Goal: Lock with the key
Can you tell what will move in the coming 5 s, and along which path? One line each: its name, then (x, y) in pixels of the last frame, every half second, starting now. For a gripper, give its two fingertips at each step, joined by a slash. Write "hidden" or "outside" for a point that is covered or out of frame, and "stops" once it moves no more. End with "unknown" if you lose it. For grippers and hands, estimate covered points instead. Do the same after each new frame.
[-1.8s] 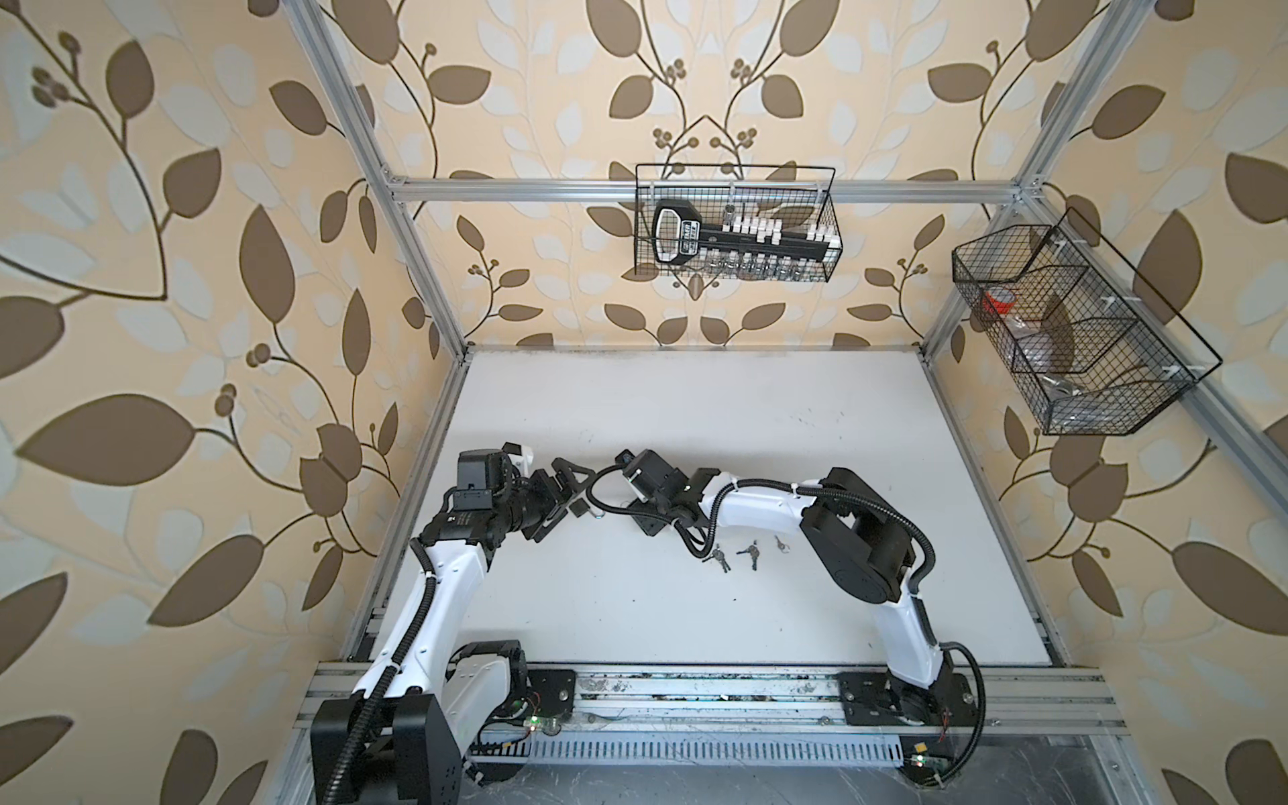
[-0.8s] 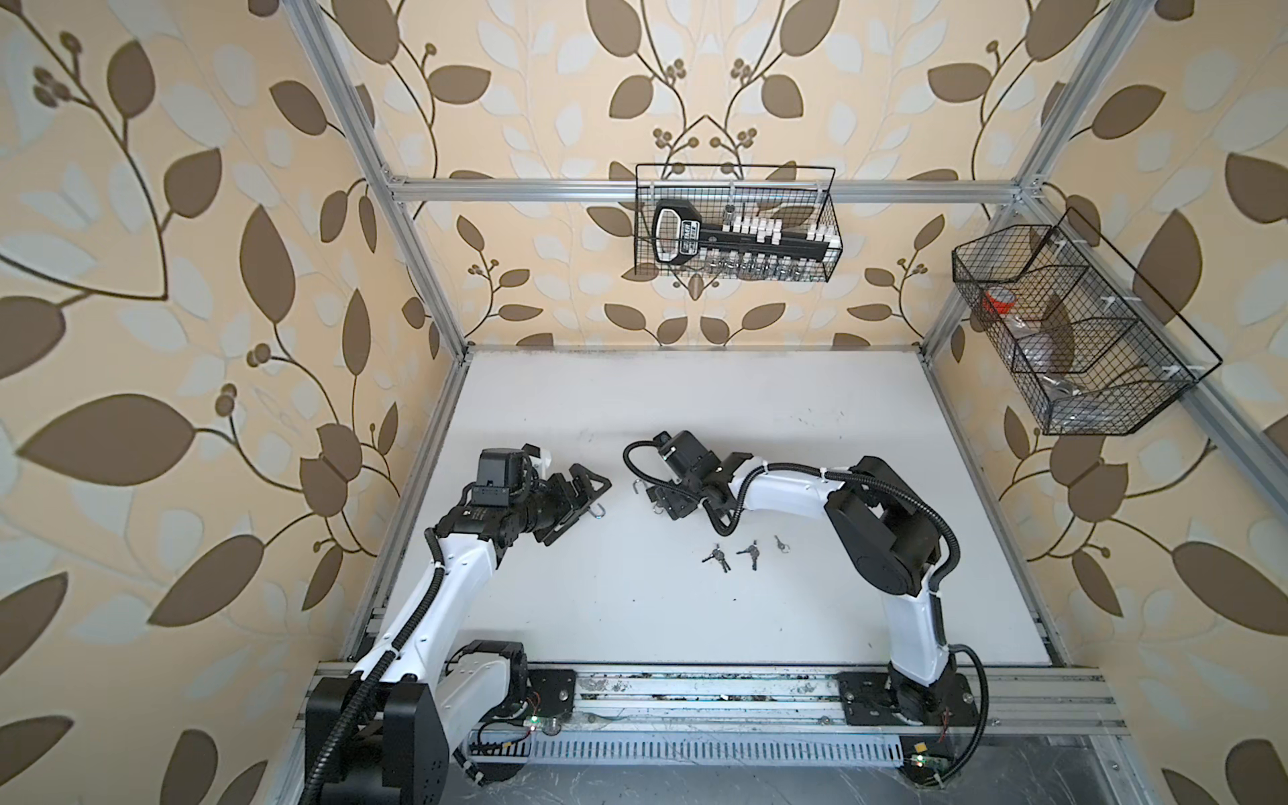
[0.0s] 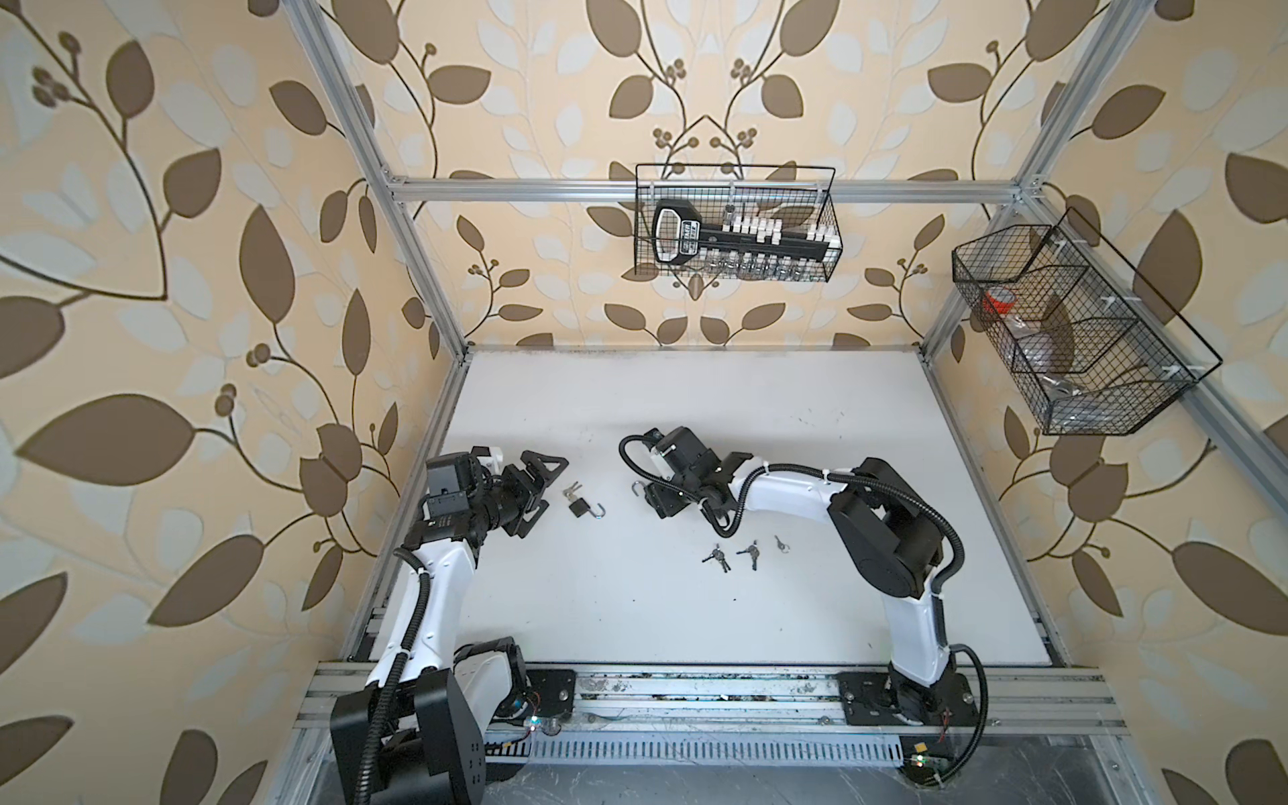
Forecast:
black padlock: (652, 491) (652, 491) (652, 491) (653, 489) (676, 460) (689, 472) (692, 471) (685, 467) (695, 448) stops
left gripper: (570, 461)/(547, 503) (567, 463)/(547, 505) (567, 465)/(547, 507) (573, 458)/(554, 494) (617, 442)/(617, 448) (673, 451)/(673, 457) (687, 456)/(687, 461) (679, 453)/(679, 459) (686, 434)/(686, 440) stops
right gripper: (648, 489)/(662, 515) (642, 485)/(650, 509) (642, 487)/(650, 505) (650, 483)/(653, 496) (680, 456)/(674, 466) (695, 463)/(690, 473) (701, 460)/(693, 476) (727, 444)/(707, 477) (731, 433)/(712, 469) (714, 433)/(701, 454) (705, 436)/(700, 449)

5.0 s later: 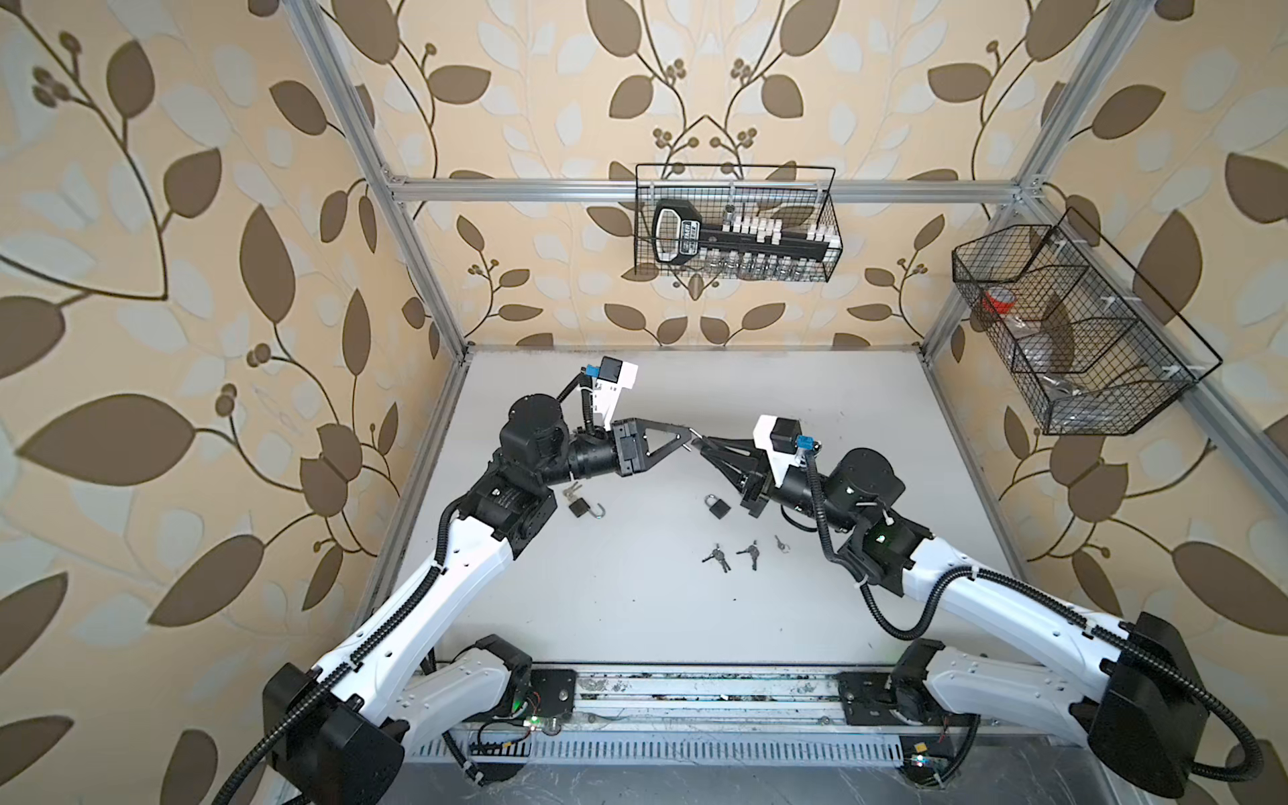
black padlock: (702, 445) (702, 445) (702, 453) (701, 454) (704, 454) (713, 451) (721, 454) (710, 457) (679, 444) (657, 436) (661, 438)
left gripper: (692, 429)/(692, 435) (690, 427)/(690, 433) (694, 437)/(694, 443) (696, 438)/(696, 444) (700, 438)/(700, 445) (709, 437)/(709, 445) (723, 441)/(715, 451) (715, 447)/(702, 456) (685, 434)/(670, 446) (663, 427)/(647, 439) (665, 428)/(650, 440)
right gripper: (704, 437)/(700, 449) (702, 439)/(696, 449) (708, 449)/(702, 463) (707, 450)/(701, 464) (709, 449)/(704, 463) (717, 446)/(713, 460) (725, 447)/(721, 462) (731, 452)/(724, 471) (733, 449)/(719, 476) (700, 444)/(685, 468) (683, 435)/(671, 454)

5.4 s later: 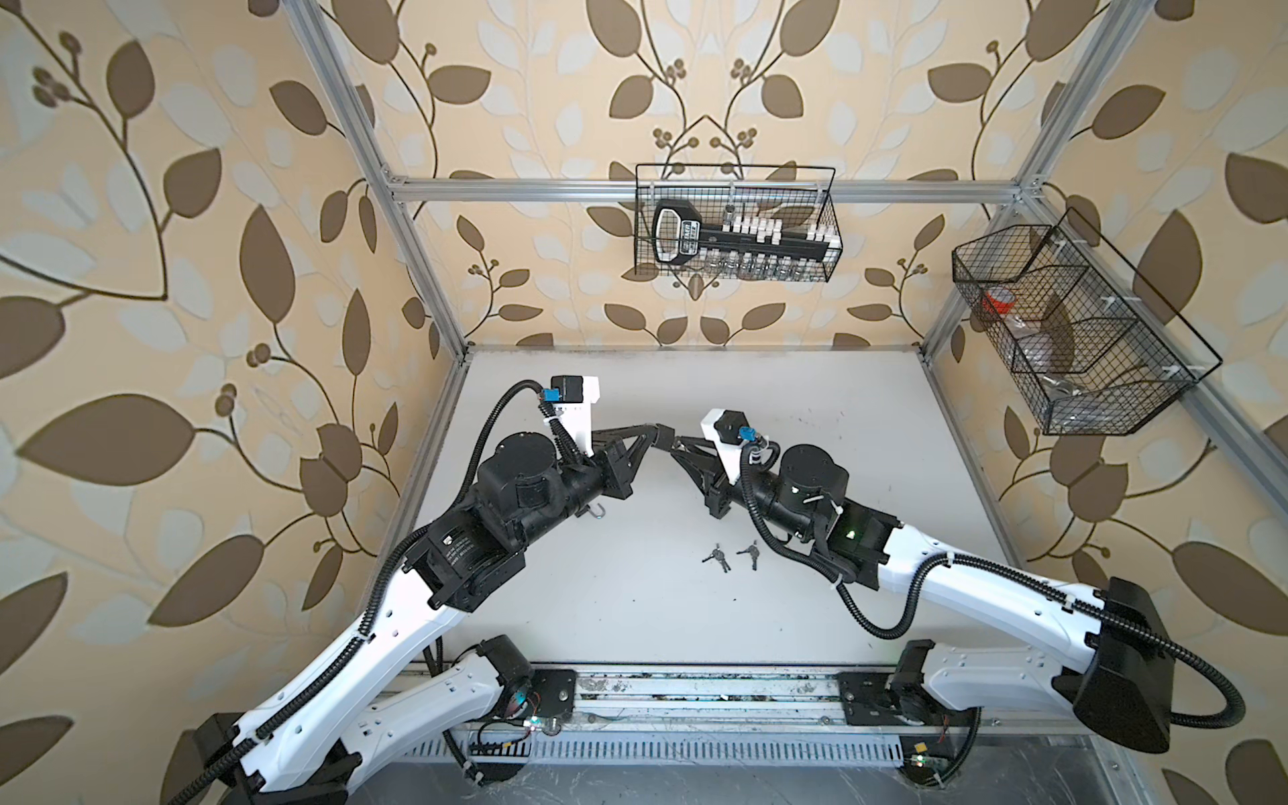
black padlock: (662, 437) (664, 435) (664, 433) (660, 433) (656, 457) (633, 479) (625, 483) stops
small silver key: (678, 443) (678, 439) (682, 437) (706, 427) (712, 475) hidden hidden hidden hidden hidden (682, 559)
left gripper: (666, 427)/(652, 439) (666, 425)/(654, 437) (668, 425)/(654, 435) (664, 425)/(650, 437) (662, 449)/(650, 461) (637, 472)/(627, 483) (629, 477)/(619, 487) stops
right gripper: (676, 437)/(672, 449) (678, 437)/(674, 447) (682, 439)/(678, 445) (708, 431)/(704, 437) (718, 471)/(714, 477) (700, 536)/(708, 552) (682, 548)/(690, 566) (680, 552)/(688, 569) (682, 555)/(691, 574) (682, 555)/(693, 579) (683, 555)/(696, 583)

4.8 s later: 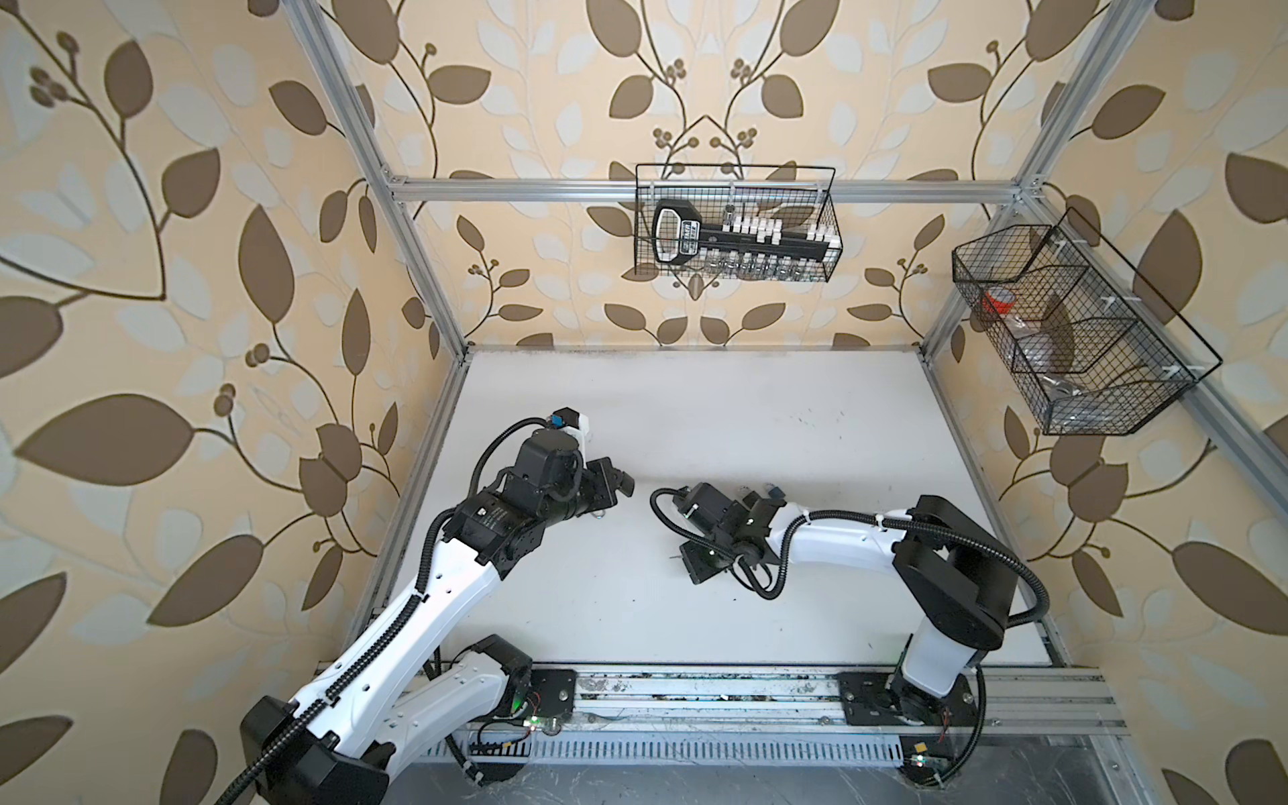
black padlock: (624, 483) (614, 489) (616, 489) (666, 475) (680, 479) (693, 482) (706, 485) (710, 483) hidden hidden (686, 509)
left gripper: (628, 477)/(618, 487) (618, 483)/(610, 493) (620, 483)/(612, 493) (668, 467)/(658, 475) (682, 470)/(672, 478) (695, 473)/(685, 481) (706, 474)/(698, 481) (692, 466)/(689, 475) (638, 455)/(632, 473) (627, 453)/(622, 474) (620, 454)/(616, 477)
right gripper: (682, 555)/(694, 582) (684, 555)/(698, 586) (686, 553)/(704, 578) (706, 499)/(735, 539) (707, 493)/(721, 525) (708, 488)/(707, 511) (710, 483)/(698, 498) (712, 487)/(702, 501) (702, 511)/(699, 525) (690, 507)/(694, 524) (682, 506)/(693, 526)

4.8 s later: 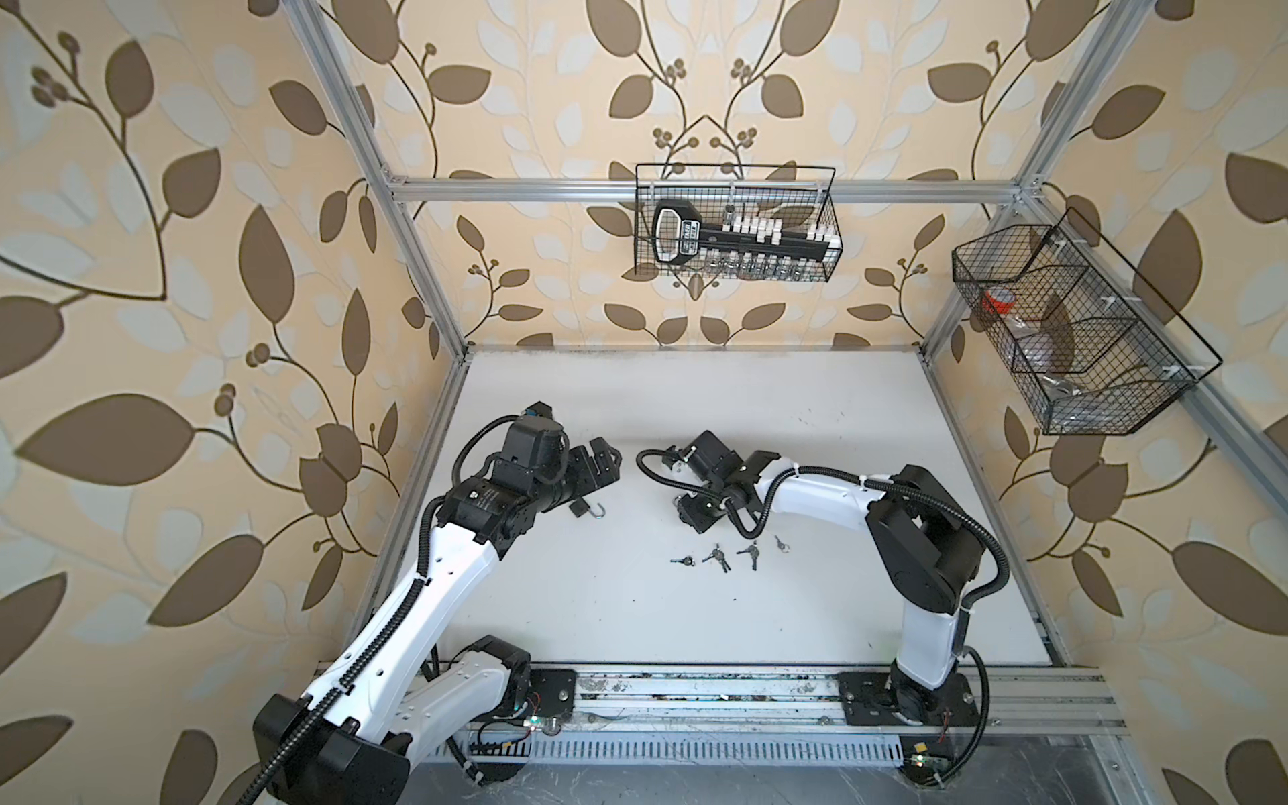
left gripper: (620, 453)/(616, 475) (620, 457)/(616, 479) (620, 457)/(616, 479) (578, 464)/(571, 485) (535, 471)/(525, 492) (502, 478)/(489, 498) (507, 481)/(492, 502) (530, 475)/(506, 517) (566, 476)/(538, 508) (545, 466)/(522, 501) (535, 470)/(514, 508)
right gripper: (682, 505)/(690, 523) (682, 507)/(696, 529) (680, 505)/(698, 531) (640, 503)/(658, 528) (600, 501)/(618, 526) (566, 499)/(584, 523) (559, 501)/(574, 523) (575, 499)/(586, 514) (601, 498)/(615, 520) (609, 509)/(625, 531) (595, 507)/(609, 528)

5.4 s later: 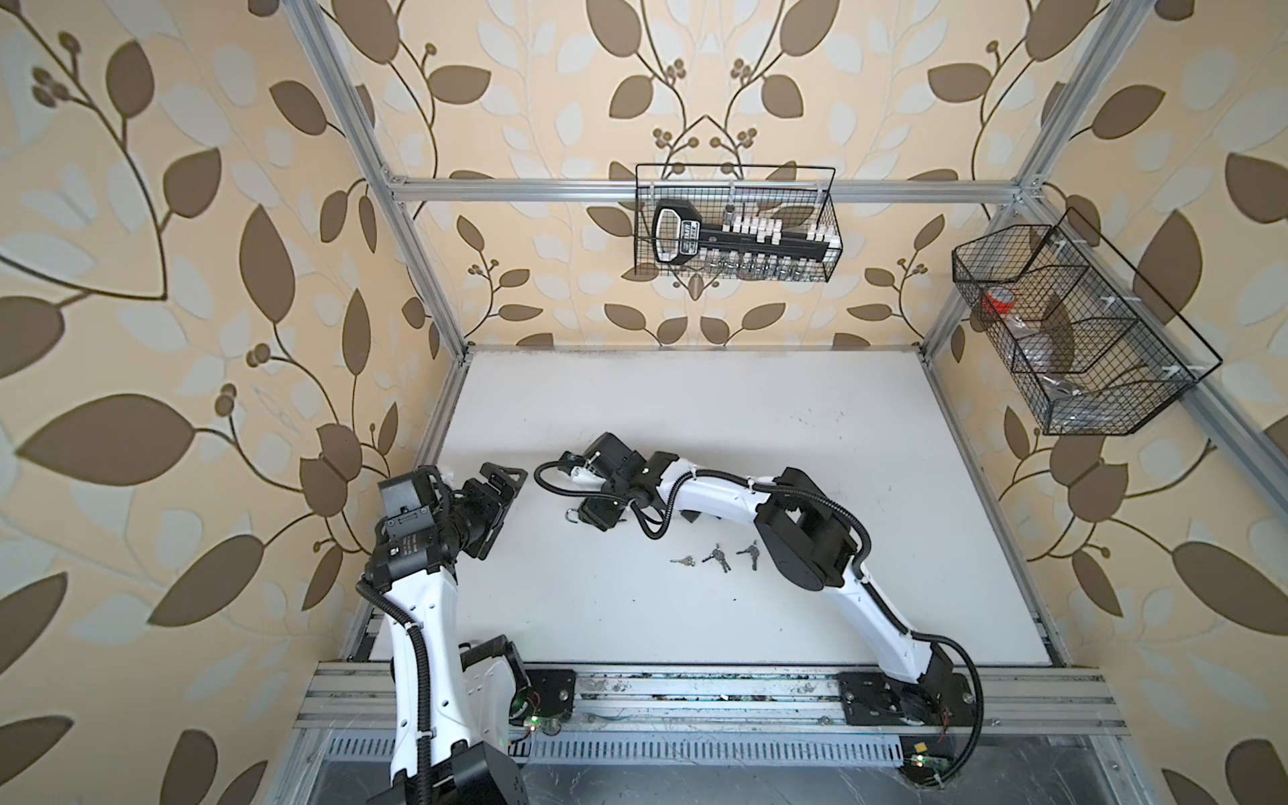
black padlock: (586, 511) (593, 511) (603, 510) (633, 489) (676, 484) (689, 480) (690, 479) (684, 477) (676, 451) stops
small silver key: hidden hidden hidden (662, 499) hidden hidden hidden (700, 497) (684, 473) (698, 459) (698, 459)
left gripper: (527, 473)/(507, 513) (533, 468)/(511, 509) (541, 461)/(518, 503) (576, 449)/(568, 467) (648, 453)/(648, 459) (677, 464)/(677, 471) (680, 467)/(680, 473) (676, 463)/(676, 469) (668, 435)/(668, 441) stops
right gripper: (584, 505)/(596, 525) (592, 505)/(599, 521) (604, 504)/(607, 517) (635, 483)/(632, 494) (680, 478)/(676, 488) (692, 476)/(687, 486) (694, 474)/(688, 485) (708, 463)/(696, 487) (731, 449)/(712, 485) (702, 435)/(686, 467) (691, 431)/(679, 456)

